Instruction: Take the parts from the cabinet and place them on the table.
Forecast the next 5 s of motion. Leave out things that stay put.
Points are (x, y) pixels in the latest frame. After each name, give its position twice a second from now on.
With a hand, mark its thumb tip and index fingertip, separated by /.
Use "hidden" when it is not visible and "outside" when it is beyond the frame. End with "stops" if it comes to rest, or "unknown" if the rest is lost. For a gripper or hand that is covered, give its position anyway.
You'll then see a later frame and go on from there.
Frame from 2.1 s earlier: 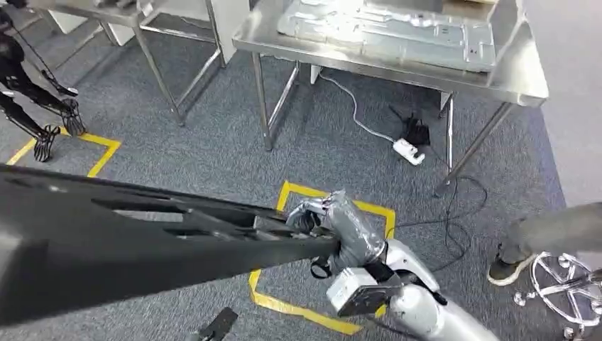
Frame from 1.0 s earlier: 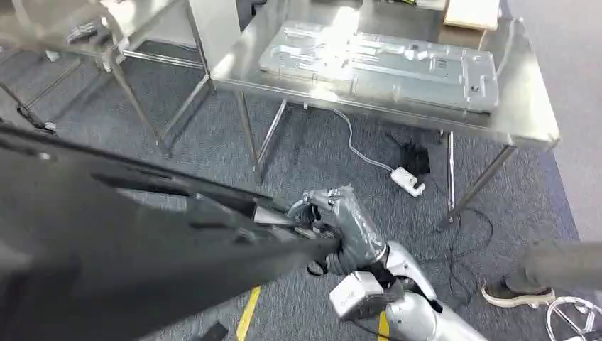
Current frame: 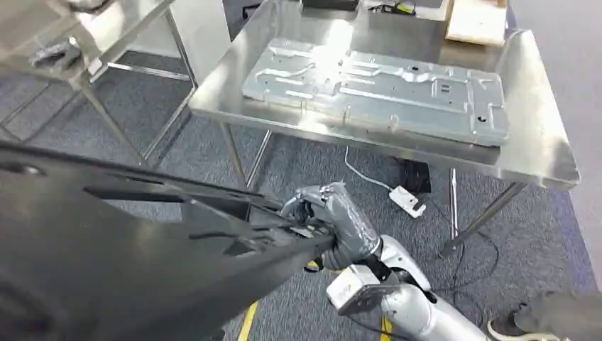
black slotted plastic panel: (141, 239) (141, 242) (145, 238) (150, 234) (150, 239) (144, 221) (174, 183) (257, 146) (325, 138) (362, 143) (355, 147)
right robot hand: (297, 239)/(282, 213) (294, 235)/(279, 210) (297, 235)/(283, 209) (300, 234)/(286, 207) (301, 233)/(287, 207) (275, 223)/(260, 199) (282, 199)/(272, 177) (328, 167)/(328, 142) (366, 158)/(373, 127) (387, 163)/(395, 126) (381, 165)/(393, 122)
left robot hand: outside outside outside outside outside (219, 281)/(233, 247) (216, 286)/(220, 257) (210, 290)/(206, 265) (208, 291)/(203, 266) (207, 292)/(202, 267) (198, 293)/(198, 268)

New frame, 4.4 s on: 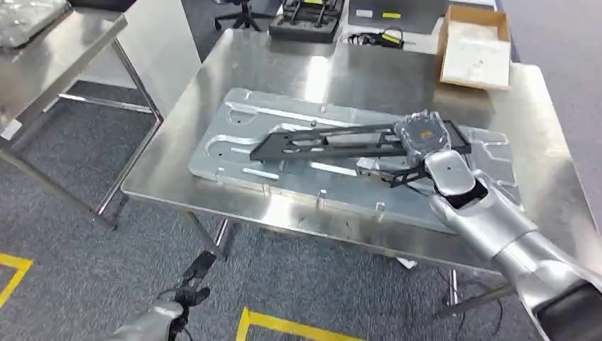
black slotted plastic panel: (363, 142) (357, 146) (350, 149) (339, 146) (334, 129) (341, 111) (333, 91) (332, 71) (327, 53) (328, 44) (338, 37)
right robot hand: (388, 163)/(396, 127) (382, 164)/(393, 123) (377, 166)/(390, 118) (363, 166)/(374, 112) (338, 167)/(344, 108) (329, 172)/(336, 111) (331, 178)/(344, 114) (361, 197)/(378, 158) (384, 254)/(397, 236) (391, 287)/(404, 273) outside
left robot hand: (209, 292)/(203, 267) (200, 293)/(199, 268) (191, 293)/(195, 269) (188, 294)/(195, 270) (188, 294)/(196, 270) (187, 294)/(194, 269) (191, 295)/(199, 270) (194, 296)/(202, 271) (197, 303)/(207, 277) (196, 322)/(207, 297) outside
human hand: outside outside outside outside outside outside (590, 209)/(594, 203) (564, 217)/(566, 212) (548, 211)/(550, 207) (542, 203)/(546, 199) (540, 193)/(545, 188)

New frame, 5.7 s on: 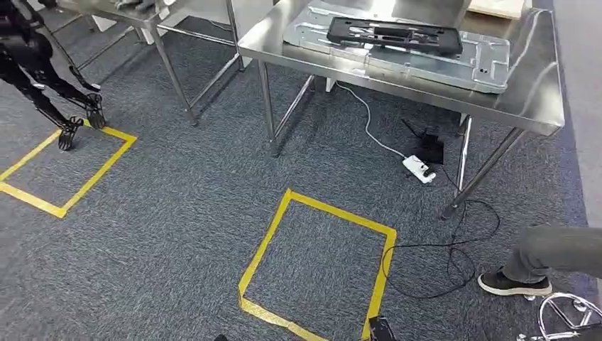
black slotted plastic panel: (394, 36) (457, 49) (514, 64) (563, 82) (597, 102) hidden hidden hidden hidden hidden hidden

